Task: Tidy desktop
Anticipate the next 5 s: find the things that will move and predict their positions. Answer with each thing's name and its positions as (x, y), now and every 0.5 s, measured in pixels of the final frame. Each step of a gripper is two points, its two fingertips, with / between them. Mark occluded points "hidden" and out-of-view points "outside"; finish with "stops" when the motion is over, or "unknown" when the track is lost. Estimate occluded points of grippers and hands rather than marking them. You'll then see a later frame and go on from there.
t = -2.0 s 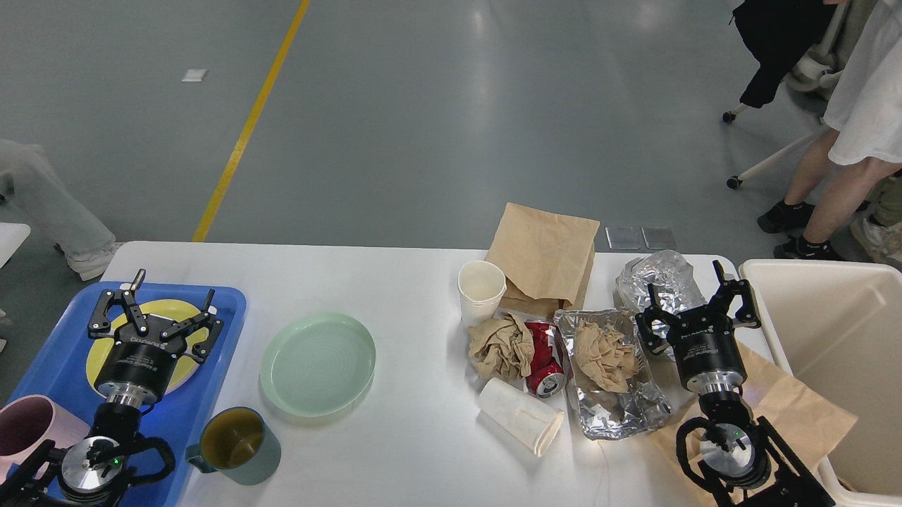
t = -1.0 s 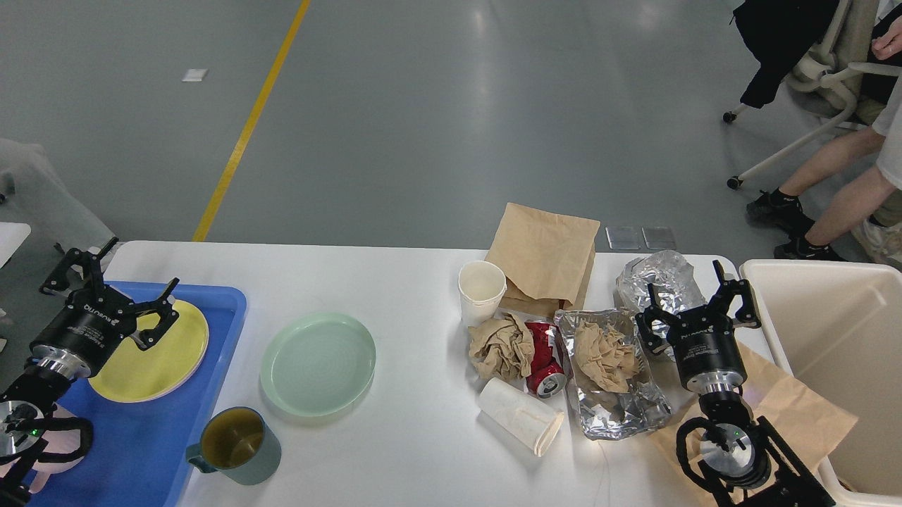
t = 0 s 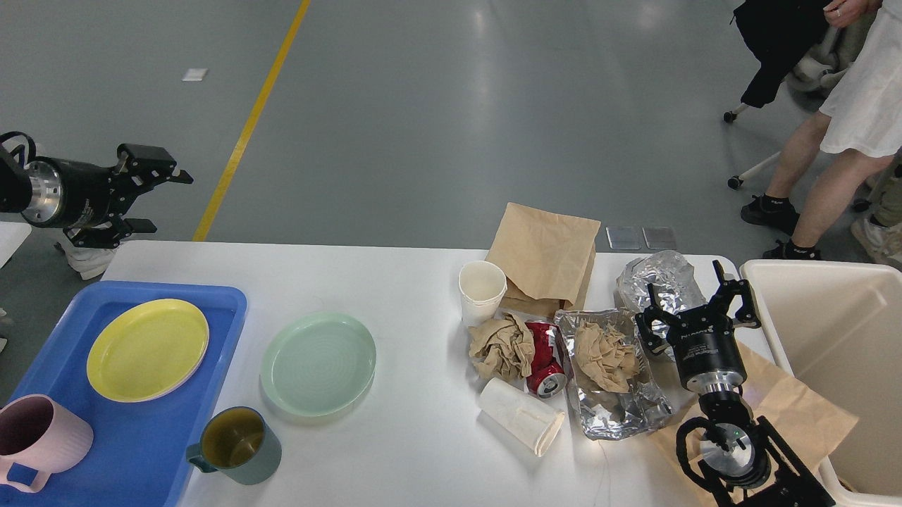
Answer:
dark teal mug: (238, 445) (238, 445) (238, 445) (238, 445) (238, 445) (238, 445) (238, 445) (238, 445) (253, 431) (203, 360) (131, 380)
robot's left gripper: (190, 175)/(153, 217) (220, 229)/(158, 253) (284, 316)/(210, 318) (260, 319)/(181, 325) (226, 375)/(155, 394) (221, 422)/(160, 426) (239, 421)/(205, 419) (227, 432)/(223, 432) (235, 430)/(235, 430) (179, 349)/(179, 349) (104, 378)/(104, 378)

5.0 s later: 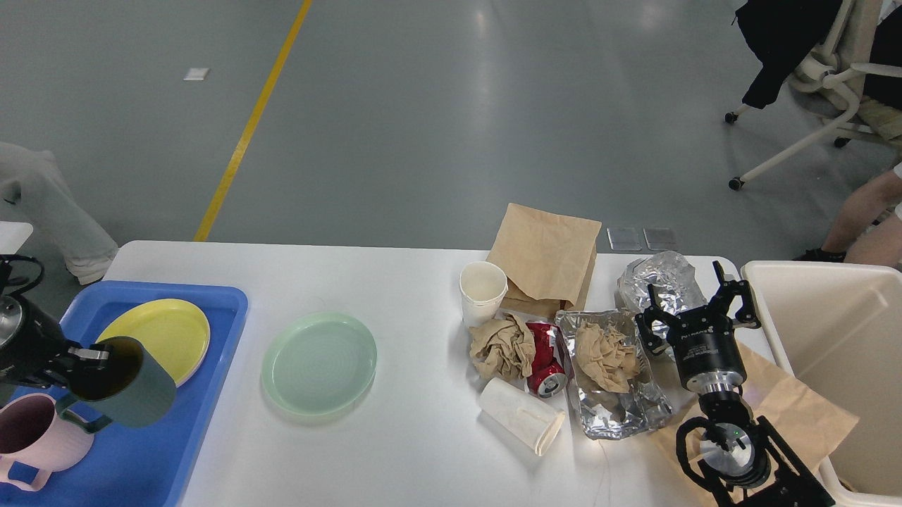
dark teal mug: (124, 383) (119, 434) (124, 451) stops
robot's left gripper: (100, 381)/(100, 381) (92, 435)/(91, 435) (109, 450)/(87, 455) (131, 434)/(70, 459) (134, 437)/(68, 462) (159, 326)/(84, 341) (292, 290)/(216, 302) (284, 312)/(219, 336) (275, 367)/(230, 413) (288, 379)/(254, 418) (292, 383)/(273, 407)

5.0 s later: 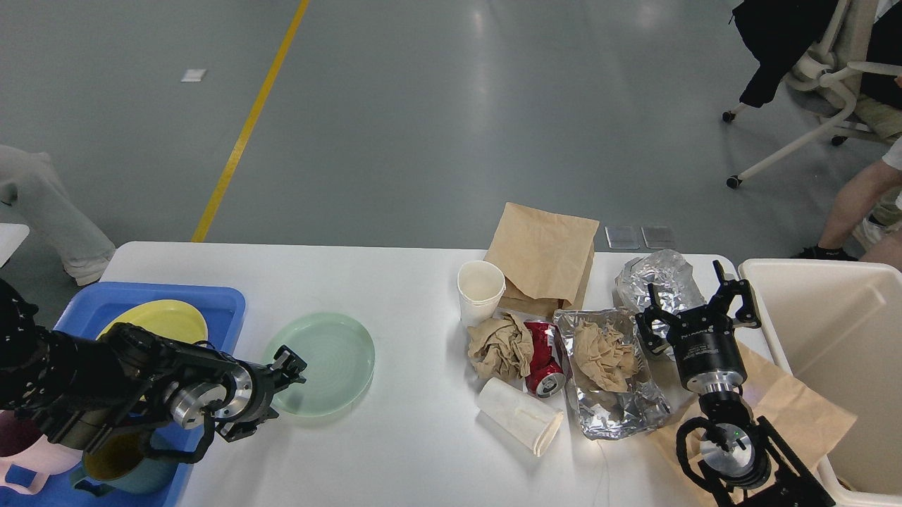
pale green plate: (318, 366) (320, 364) (316, 352) (304, 320) (282, 292) (151, 281) (129, 324) (138, 328) (131, 323) (138, 334) (144, 346)
robot's left gripper: (292, 382)/(273, 407) (284, 399)/(281, 403) (278, 407)/(278, 407) (262, 371)/(262, 371) (223, 334)/(223, 334) (76, 316)/(76, 316) (66, 358)/(66, 358) (89, 352)/(68, 369) (84, 348)/(67, 362) (96, 343)/(45, 385) (84, 279)/(41, 326)

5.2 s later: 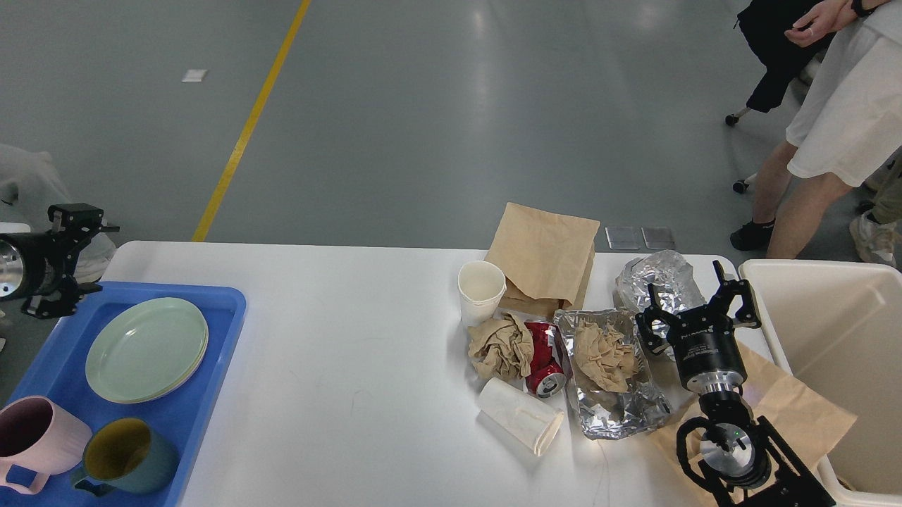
robot's left gripper: (107, 230)/(90, 284) (162, 173)/(213, 213) (143, 233)/(207, 254) (132, 227)/(198, 246) (136, 207)/(203, 227) (167, 231)/(230, 250) stops
robot's right gripper: (713, 254)/(654, 276) (713, 254)/(654, 276) (713, 254)/(654, 276) (713, 254)/(654, 276) (713, 254)/(654, 276) (713, 254)/(654, 276) (713, 254)/(654, 276) (713, 254)/(654, 276) (689, 245)/(639, 278) (681, 235)/(629, 269) (675, 244)/(625, 279)

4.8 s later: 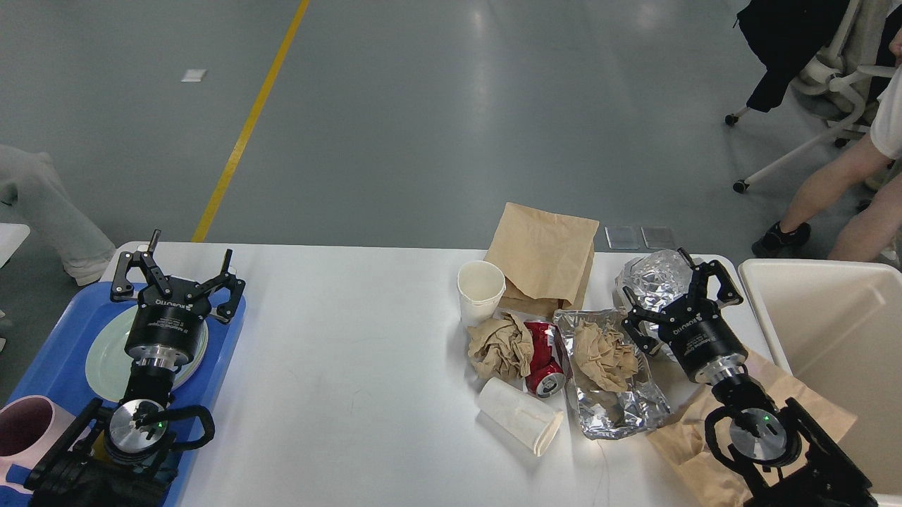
brown paper bag: (754, 427) (754, 427) (754, 427) (754, 427) (754, 427) (754, 427) (754, 427) (754, 427) (754, 427) (754, 441) (766, 443)
robot's right gripper: (676, 243)/(626, 278) (674, 242)/(624, 277) (734, 221)/(679, 253) (710, 197)/(687, 249) (687, 263)/(743, 284) (675, 320)/(752, 307) (719, 335)/(804, 339) (718, 388)/(791, 401) (703, 370)/(760, 408) (690, 397)/(746, 429) (722, 422)/(746, 431)

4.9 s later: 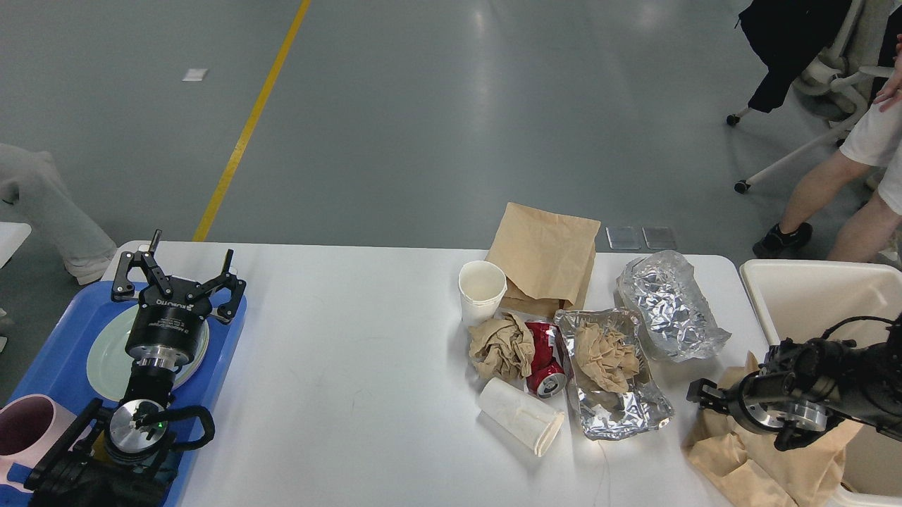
brown paper bag: (768, 442) (756, 449) (775, 442) (812, 422) (870, 376) (888, 372) (882, 393) (874, 411) (862, 427) (846, 433) (843, 434)
robot's right gripper: (717, 412)/(751, 425) (726, 435)/(726, 435) (725, 437)/(725, 437) (773, 421)/(773, 421) (840, 356)/(840, 356) outside (884, 335)/(884, 335) (893, 394)/(893, 394) (871, 385)/outside (882, 374)/outside (842, 308)/outside

